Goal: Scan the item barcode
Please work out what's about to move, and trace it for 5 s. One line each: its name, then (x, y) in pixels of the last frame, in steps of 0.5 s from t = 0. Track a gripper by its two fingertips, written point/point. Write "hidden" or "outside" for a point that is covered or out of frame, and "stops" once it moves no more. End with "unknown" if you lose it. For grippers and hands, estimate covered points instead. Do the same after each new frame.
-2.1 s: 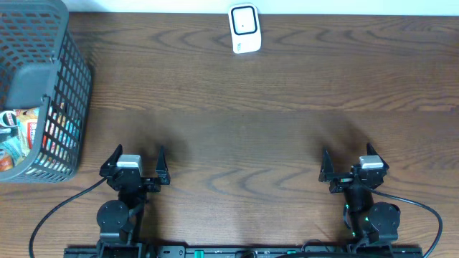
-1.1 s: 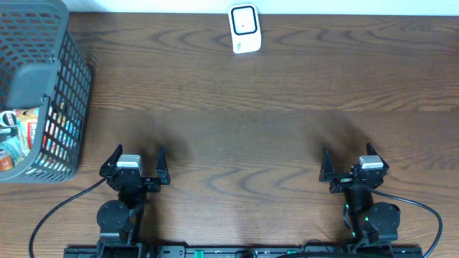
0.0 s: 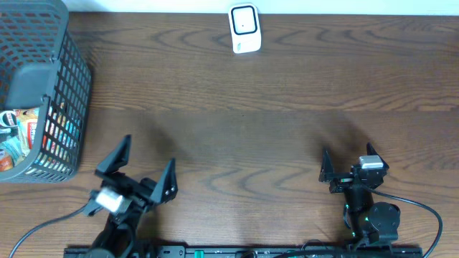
colourful snack bag: (34, 131) (34, 131) (34, 131) (34, 131) (34, 131) (34, 131) (24, 122) (101, 83) (199, 37) (252, 78) (272, 100)
robot's left gripper: (130, 135)/(170, 155) (71, 60)/(129, 64) outside/(6, 9) outside outside/(34, 116) (27, 152)/(56, 135) (37, 138)/(38, 137) outside (197, 35)/(198, 34) (271, 91)/(273, 90) (251, 78)/(267, 67)

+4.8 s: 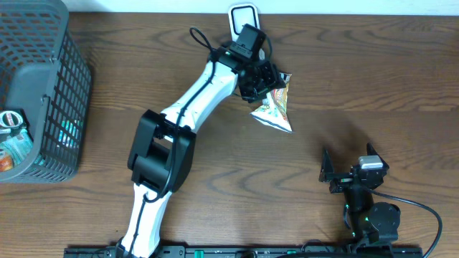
light teal wrapped packet: (16, 146) (16, 146) hidden hidden hidden hidden hidden (7, 46) (85, 65) (162, 85) (240, 104)
robot's left gripper: (267, 94)/(284, 85) (139, 12)/outside outside outside/(26, 133) (10, 155)/(39, 142) (15, 156)/(29, 148) (16, 131)/(18, 128) outside (189, 54)/(192, 53) (231, 98)/(237, 97) (202, 66)/(221, 63)

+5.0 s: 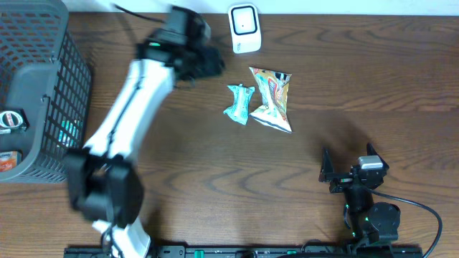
orange tissue pack: (7, 161) hidden hidden hidden hidden hidden hidden hidden (191, 73) (218, 94) (222, 94)
robot's left gripper: (202, 66)/(221, 63) outside outside/(12, 116) (6, 161)/(34, 154) (3, 172)/(28, 164) (13, 168)/(15, 167) outside (84, 43)/(84, 42) (193, 77)/(195, 77) (205, 96)/(218, 94) (15, 47)/(40, 28)

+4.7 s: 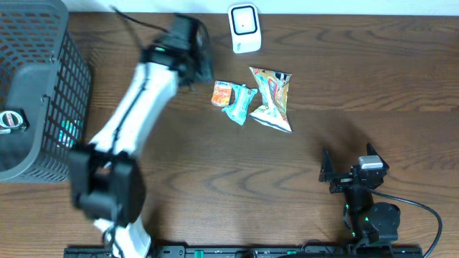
teal tissue pack: (69, 133) (69, 133) (69, 133) (68, 132) (66, 131) hidden (124, 21) (165, 61) (200, 94) stops
robot's left gripper: (188, 69)/(205, 66) outside (25, 134)/(43, 116) (58, 144)/(71, 128) (65, 137)/(66, 136) outside (128, 27)/(129, 27) (202, 83)/(204, 83) (194, 88)/(199, 87) (167, 62)/(185, 56) outside/(2, 56)

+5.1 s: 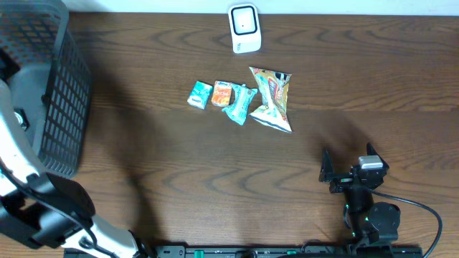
grey plastic basket: (39, 92) (39, 92) (39, 92) (39, 92) (39, 92) (44, 92) (52, 93) stops
dark box with white ring logo: (11, 120) hidden hidden hidden hidden hidden hidden (131, 47) (181, 88) (173, 98) (173, 98)
robot's left gripper: outside outside/(14, 98) outside/(26, 111) outside/(25, 117) outside/(16, 129) (15, 60)/(39, 50) outside/(11, 6) (116, 42)/(137, 32) (173, 86)/(190, 83) (162, 94)/(184, 92) (140, 73)/(158, 70)

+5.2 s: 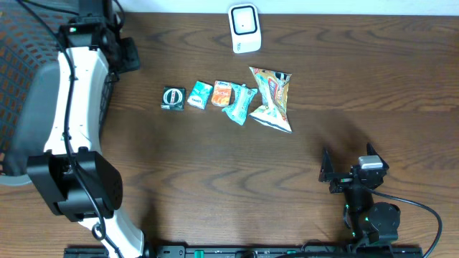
grey plastic basket: (52, 93) (47, 91) (42, 91) (37, 90) (34, 90) (32, 90) (29, 90) stops
robot's left gripper: (117, 66)/(132, 63) (104, 75)/(119, 72) (98, 83)/(110, 80) (58, 95)/(72, 91) (60, 70)/(74, 66) (50, 61)/(66, 56) (51, 60)/(79, 51) (87, 121)/(126, 105) (118, 151)/(150, 134) stops
robot's right gripper: (325, 148)/(365, 144) (325, 148)/(365, 144) (325, 148)/(365, 144) (325, 148)/(365, 144) (325, 148)/(365, 144) (325, 148)/(365, 144) (325, 148)/(365, 144) (325, 148)/(365, 144) (301, 163)/(325, 144) (310, 147)/(340, 117) (265, 96)/(301, 80)

